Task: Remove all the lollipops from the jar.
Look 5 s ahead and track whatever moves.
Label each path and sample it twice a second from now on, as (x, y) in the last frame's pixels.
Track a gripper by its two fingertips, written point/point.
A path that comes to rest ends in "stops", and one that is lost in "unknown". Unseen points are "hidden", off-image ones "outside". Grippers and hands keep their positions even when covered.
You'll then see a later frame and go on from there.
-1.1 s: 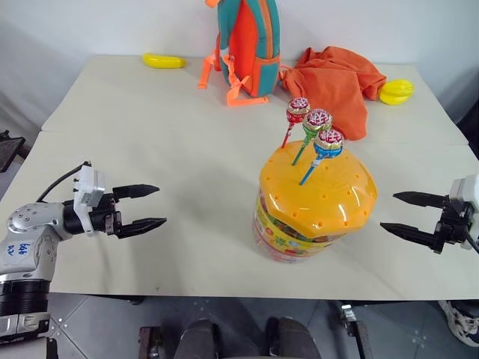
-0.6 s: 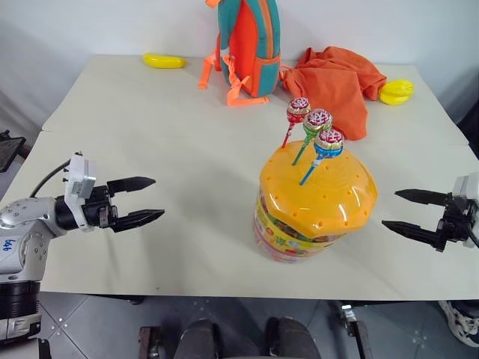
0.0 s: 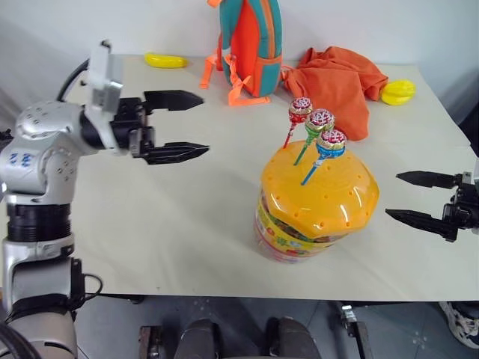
red lollipop: (298, 118) (300, 117) (300, 117) (298, 101) (267, 64) (168, 157) (148, 195) (148, 192) stops
green lollipop: (315, 132) (318, 131) (318, 131) (318, 130) (316, 128) (319, 129) (323, 129) (324, 129) (326, 129) (326, 129) (328, 124)
left gripper: (204, 101)/(210, 148) (275, 98)/(275, 140) (297, 108)/(297, 143) (303, 114)/(303, 121) (274, 76)/(273, 82) (172, 163)/(172, 166) (160, 191)/(161, 197) (203, 145)/(205, 171) (255, 107)/(251, 154) (289, 122)/(284, 153) (317, 141)/(314, 150)
right gripper: (395, 176)/(385, 210) (407, 172)/(392, 210) (421, 172)/(407, 217) (429, 162)/(411, 207) (434, 154)/(418, 201) (412, 169)/(410, 219) (401, 171)/(403, 221) (409, 161)/(414, 217) (412, 156)/(418, 217) (413, 158)/(413, 219) (416, 157)/(409, 218)

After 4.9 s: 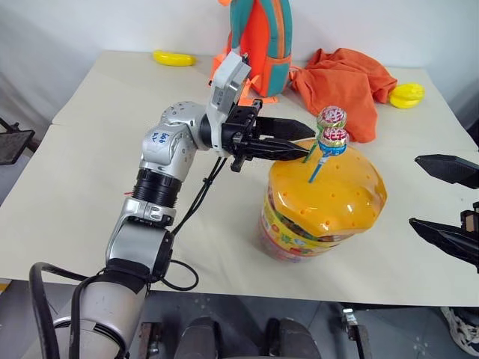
green lollipop: (326, 129) (290, 106) (244, 83) (179, 131) (152, 157) (134, 168) (117, 179) stops
blue lollipop: (329, 150) (331, 145) (330, 143) (332, 141) (335, 141) (338, 141) (335, 141) (337, 141) (337, 141) (352, 43) (219, 138)
left gripper: (316, 134)/(310, 153) (281, 123)/(280, 130) (238, 100)/(236, 105) (175, 140)/(175, 143) (174, 135)/(177, 148) (189, 109)/(197, 134) (234, 77)/(235, 126) (313, 121)/(292, 175) (344, 147)/(334, 171) (355, 69)/(353, 76) (219, 147)/(218, 150)
right gripper: (414, 159)/(409, 220) (417, 155)/(411, 213) (419, 152)/(412, 208) (414, 148)/(409, 203) (409, 147)/(405, 199) (409, 146)/(405, 197) (411, 143)/(408, 194) (424, 151)/(424, 209) (414, 155)/(408, 209) (416, 151)/(408, 203) (418, 156)/(416, 210)

